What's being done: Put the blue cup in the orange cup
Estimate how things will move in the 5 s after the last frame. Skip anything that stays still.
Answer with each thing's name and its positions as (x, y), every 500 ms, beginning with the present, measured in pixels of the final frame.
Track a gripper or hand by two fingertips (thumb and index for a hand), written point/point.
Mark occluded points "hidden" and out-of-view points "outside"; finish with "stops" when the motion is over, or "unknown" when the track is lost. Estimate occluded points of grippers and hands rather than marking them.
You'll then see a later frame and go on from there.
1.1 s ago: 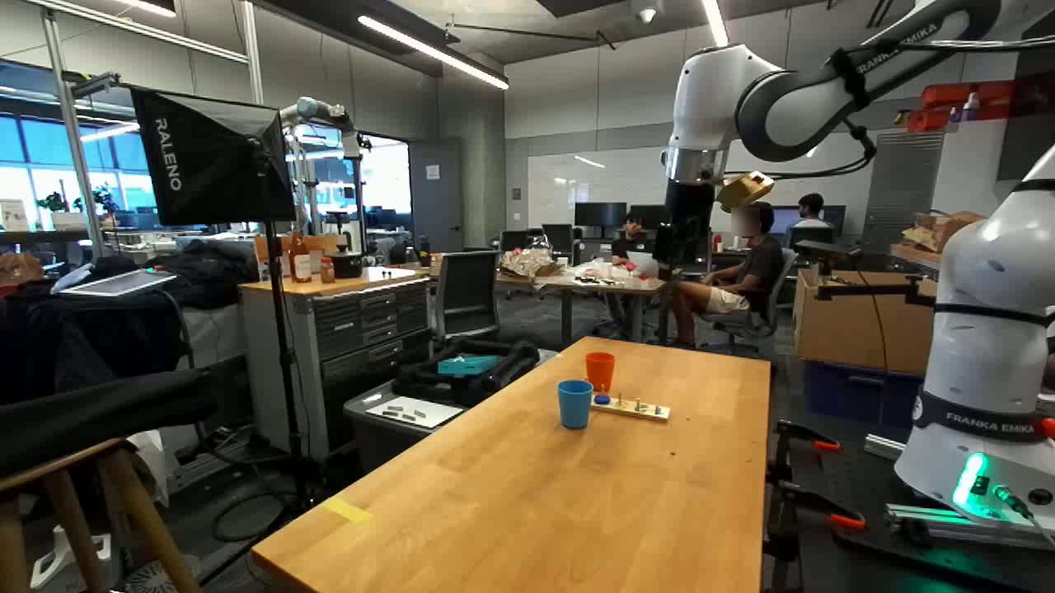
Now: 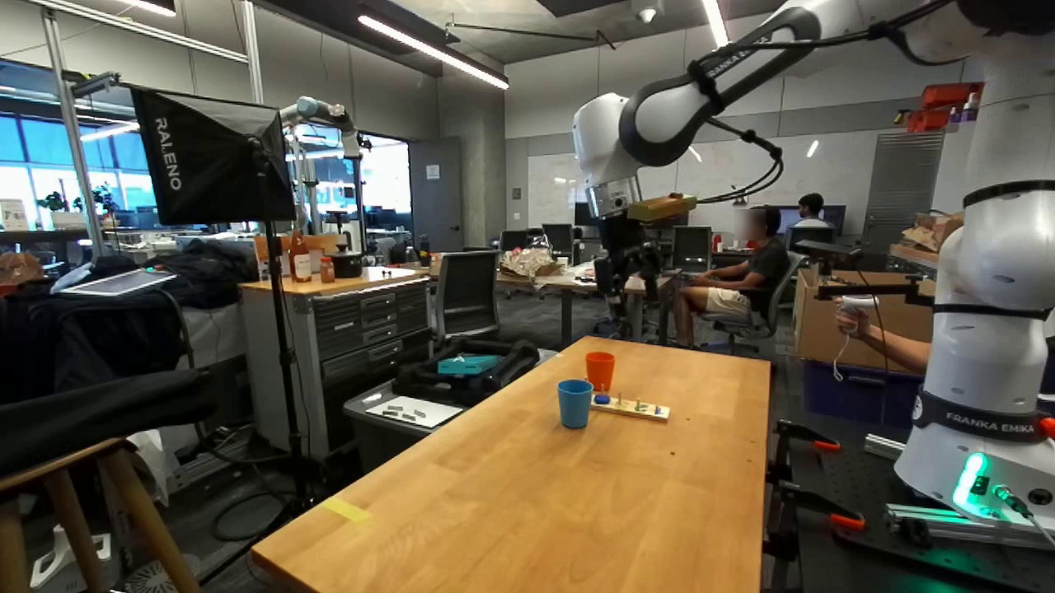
blue cup: (574, 404) (574, 404) (574, 404) (574, 404) (574, 404) (574, 404) (574, 404) (572, 401) (563, 389) (554, 376) (566, 360)
human hand: (849, 308)/(837, 318) (863, 306)/(851, 315) (877, 303)/(865, 312) (885, 315)/(874, 324) (893, 329)/(881, 338) (890, 339)/(878, 348) (876, 345)/(863, 353) (867, 348)/(854, 358) (866, 335)/(854, 346) (866, 322)/(854, 334) (872, 329)/(861, 340)
gripper: (655, 300)/(626, 315) (611, 320)/(584, 336) (575, 326)/(547, 339) (557, 333)/(529, 344) (561, 344)/(534, 356) (583, 366)/(556, 381) (583, 380)/(556, 395) (576, 394)/(557, 404) (570, 403)/(567, 405) (548, 385)/(546, 386) (540, 338)/(538, 338)

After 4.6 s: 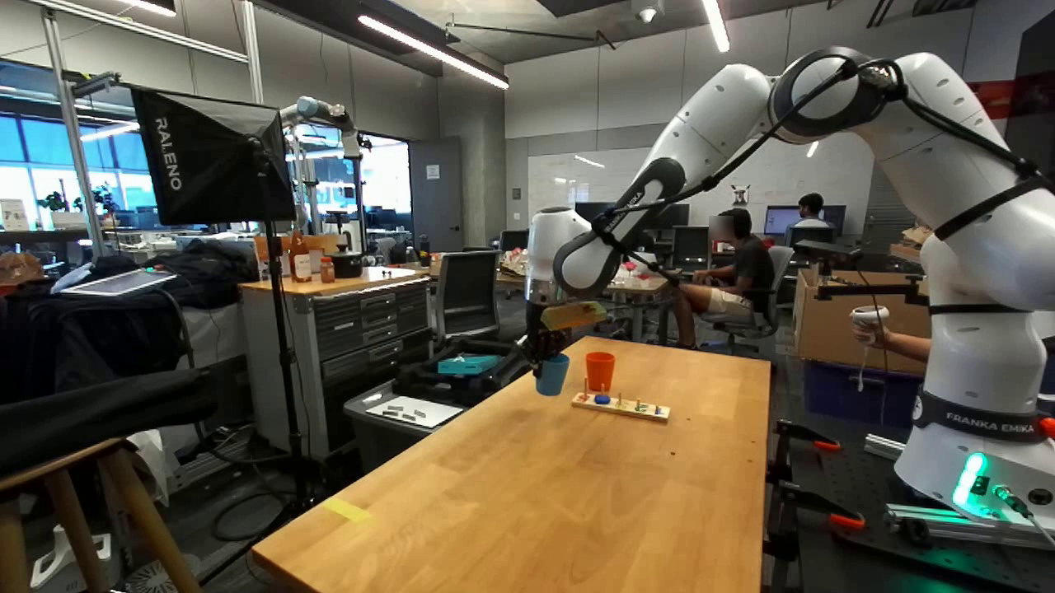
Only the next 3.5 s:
blue cup: (552, 374) (569, 357) (586, 340) (600, 333) (600, 366) stops
human hand: (865, 320)/(854, 331) (874, 331)/(862, 342) (883, 343)/(870, 353) (889, 352)/(876, 363) (884, 352)/(870, 364) (888, 318)/(875, 325) (901, 292)/(888, 300) (913, 280)/(902, 288)
gripper: (540, 376)/(539, 377) (545, 331)/(543, 332) (577, 321)/(575, 321) (589, 332)/(587, 332) (593, 339)/(584, 343) (590, 336)/(561, 345) (568, 320)/(536, 329) (563, 289)/(534, 295)

